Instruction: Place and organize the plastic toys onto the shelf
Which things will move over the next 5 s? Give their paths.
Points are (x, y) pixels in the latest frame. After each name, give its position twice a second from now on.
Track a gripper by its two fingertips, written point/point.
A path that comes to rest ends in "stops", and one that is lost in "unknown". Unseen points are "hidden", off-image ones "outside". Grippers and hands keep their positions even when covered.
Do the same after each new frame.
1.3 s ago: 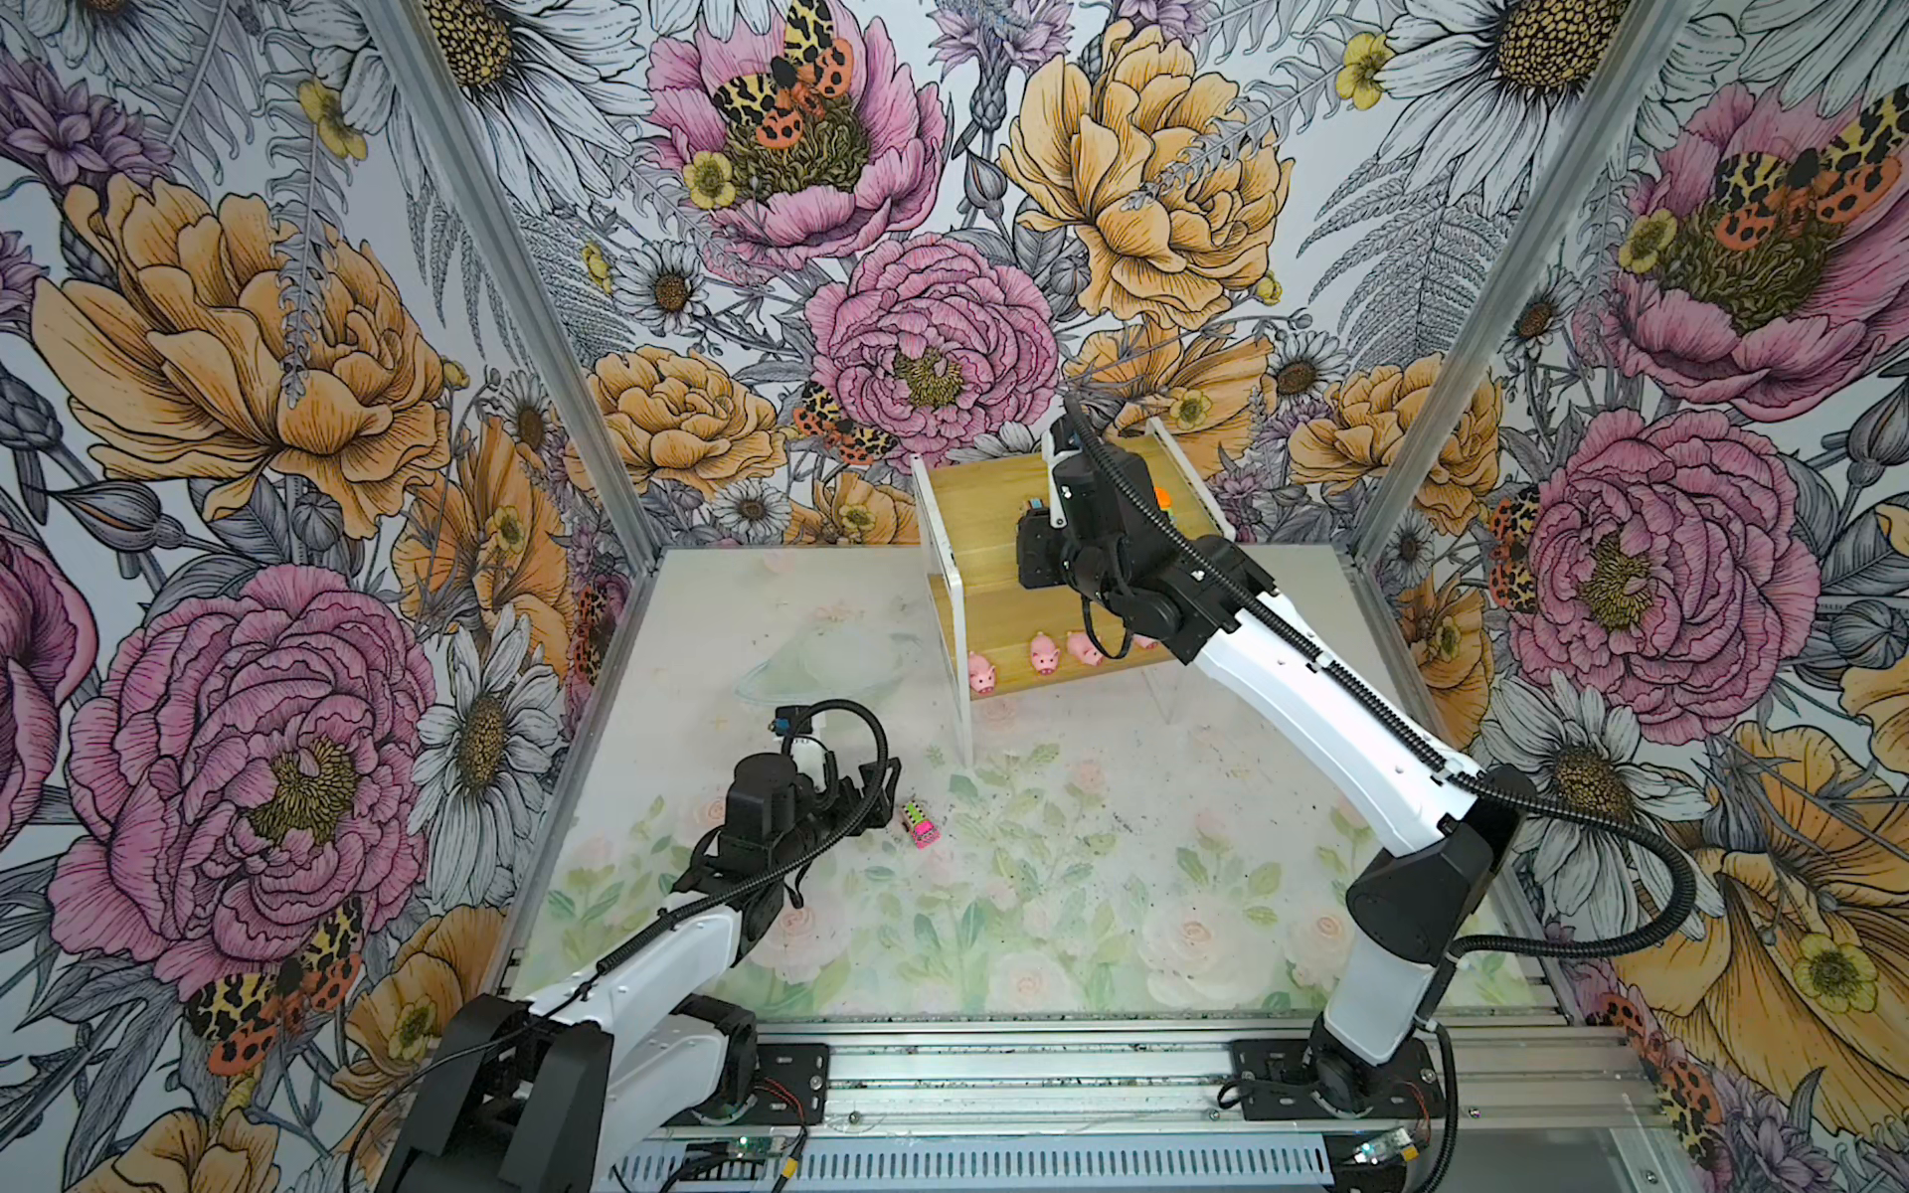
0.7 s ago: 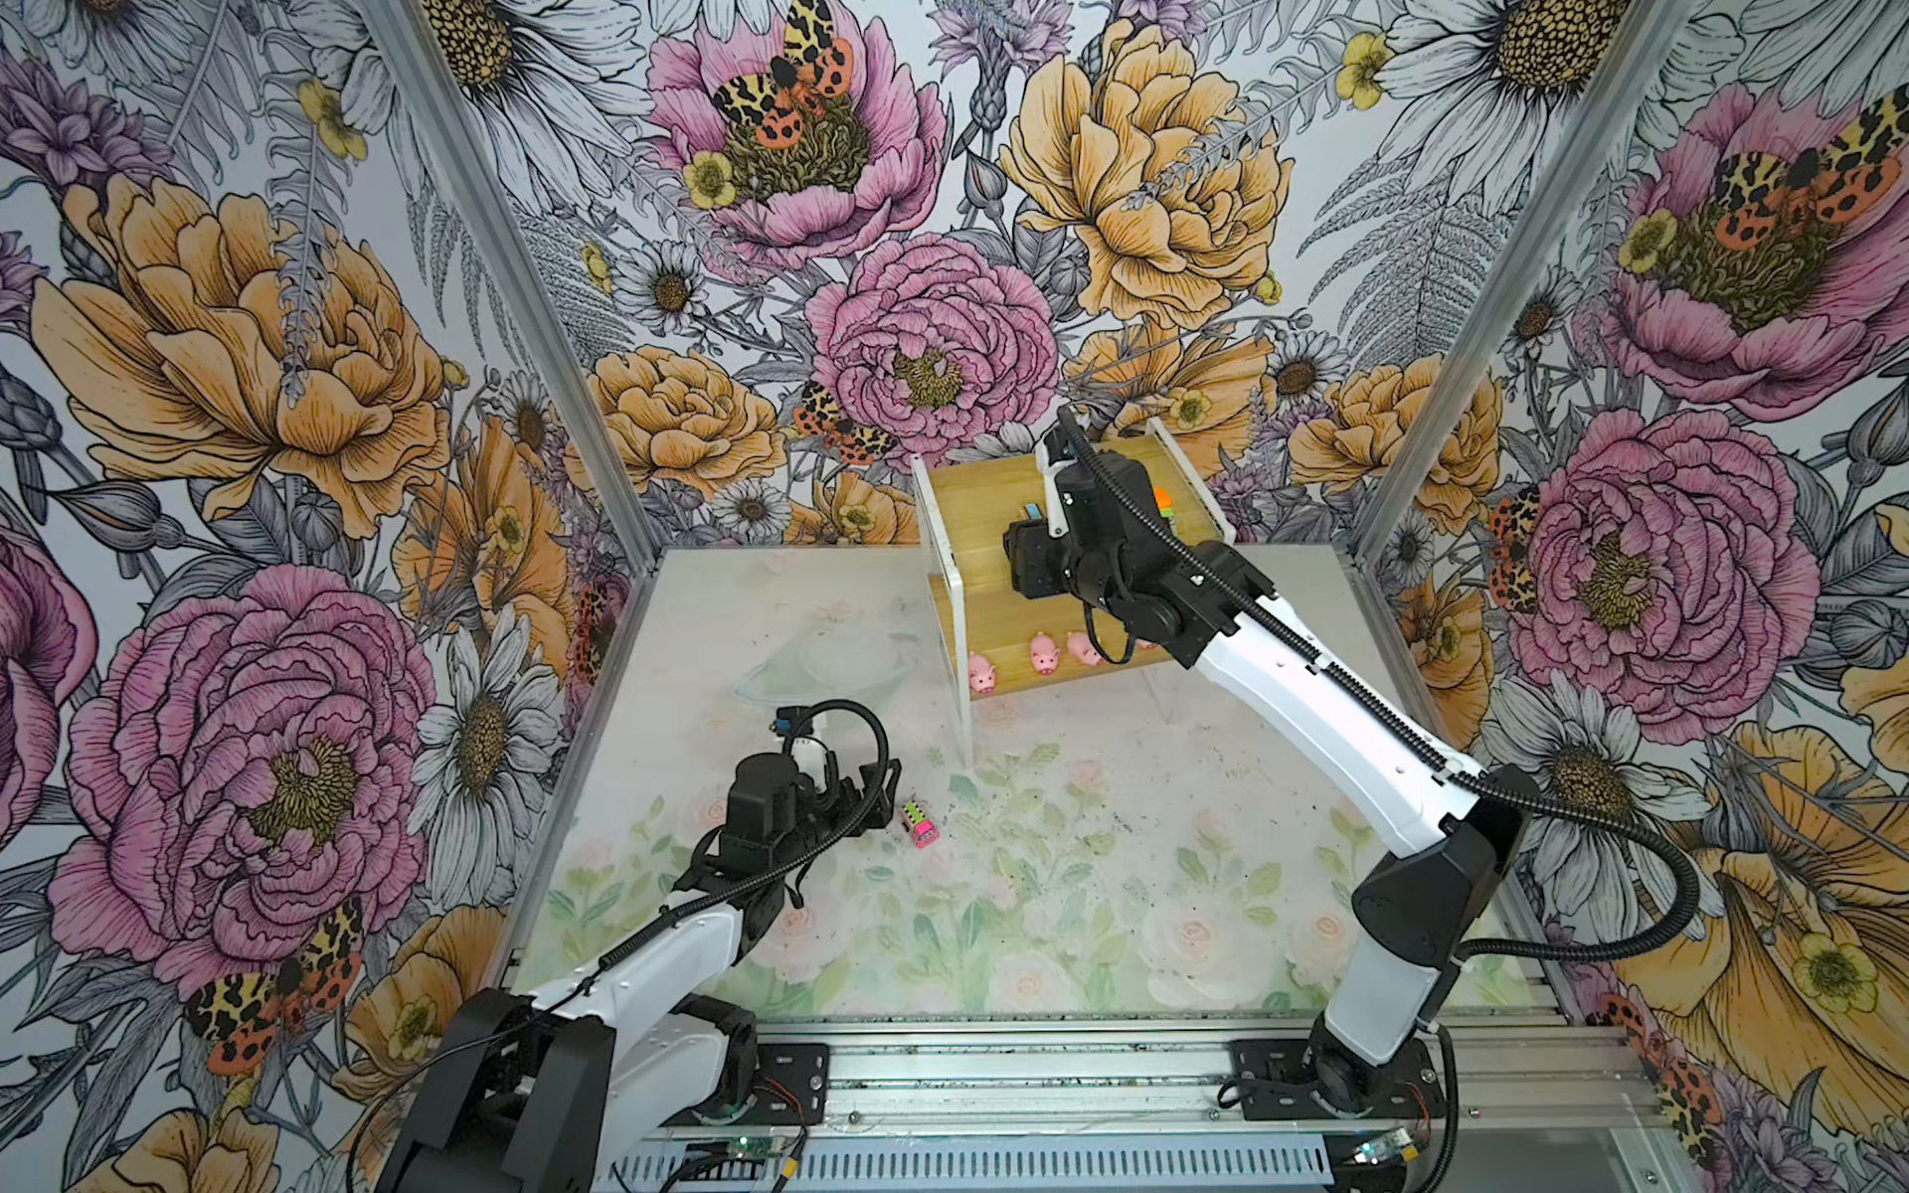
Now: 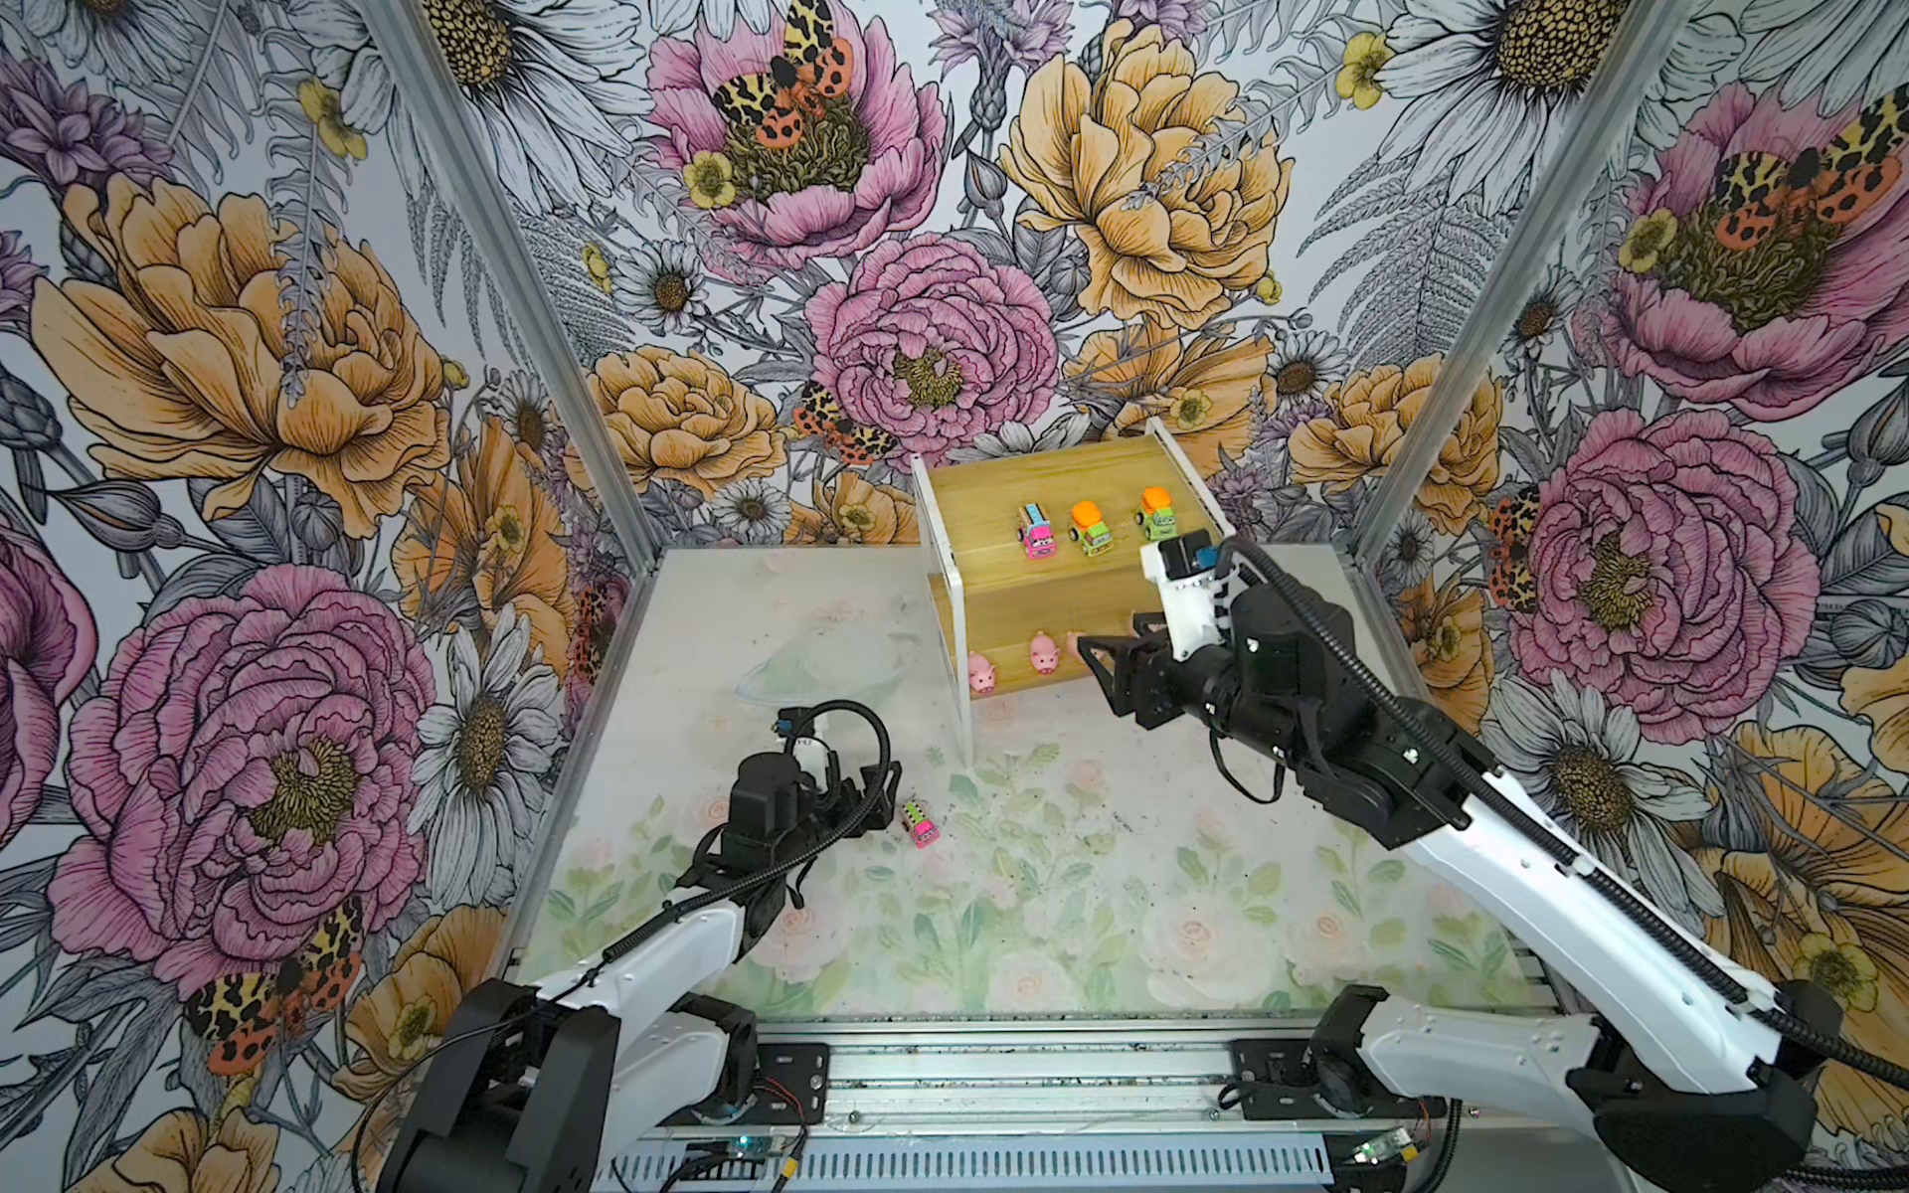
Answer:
pink and green toy truck: (919, 820) (919, 820) (919, 820) (919, 820) (919, 820) (923, 816) (946, 759) (995, 571) (1001, 512) (999, 526) (994, 530)
robot's right gripper: (1074, 647)/(1125, 627) (997, 837)/(1037, 810) (928, 817)/(968, 790) (905, 827)/(941, 801) (897, 827)/(930, 804) (910, 824)/(926, 814) (928, 795)/(946, 783) (977, 583)/(1000, 576) (970, 531)/(994, 528) stops

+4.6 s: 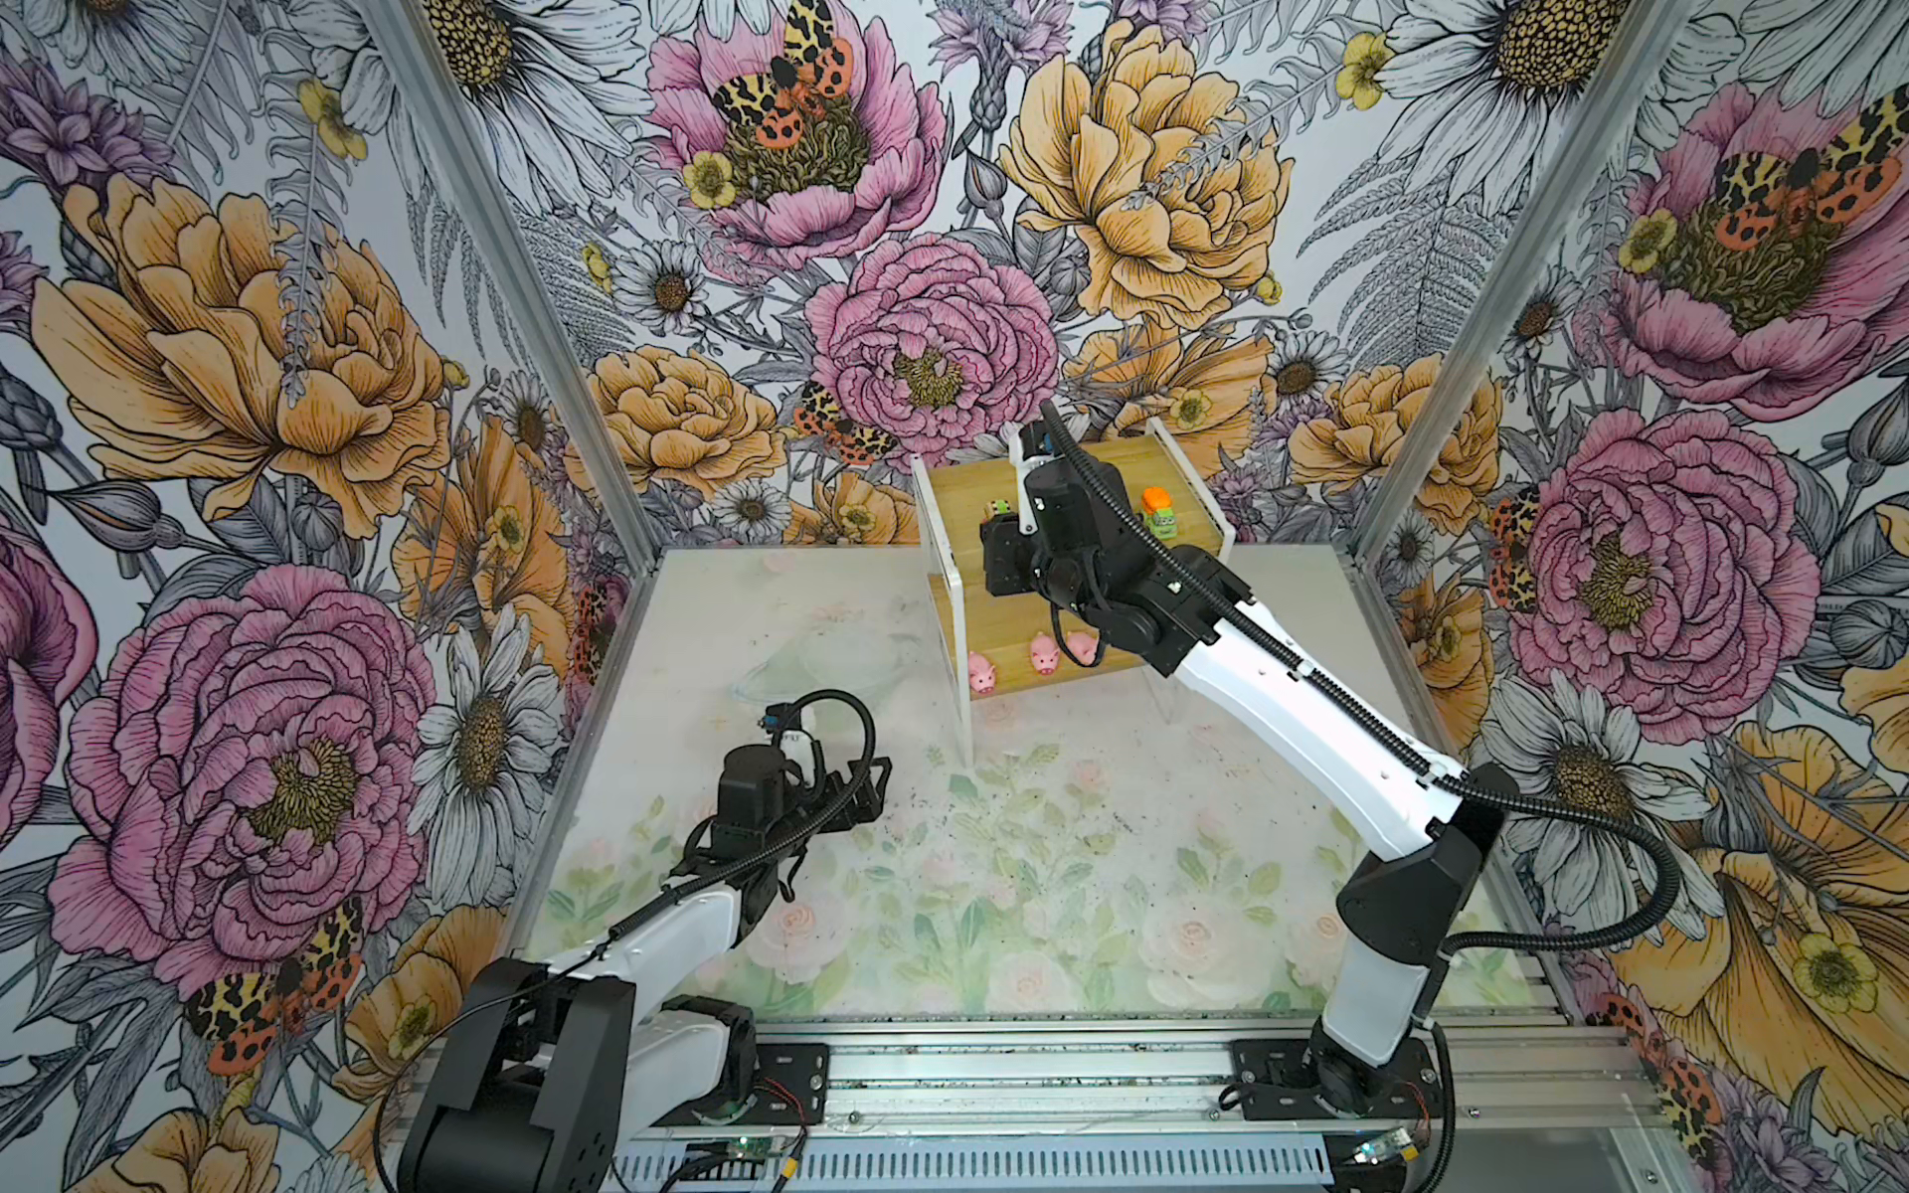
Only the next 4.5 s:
robot's left gripper: (827, 774)/(888, 765) (827, 774)/(888, 764) (827, 774)/(888, 765) (827, 774)/(888, 765) (827, 774)/(888, 765) (827, 774)/(888, 764) (826, 770)/(887, 761) (712, 693)/(784, 676) (710, 703)/(781, 691) (735, 693)/(807, 692)
robot's right gripper: (984, 530)/(1008, 527) (979, 535)/(1002, 533) (971, 537)/(994, 535) (969, 537)/(992, 534) (962, 540)/(998, 536) (962, 548)/(1008, 543) (1091, 610)/(1149, 602) (1252, 709)/(1318, 713) (1269, 719)/(1330, 730) (1245, 696)/(1301, 698)

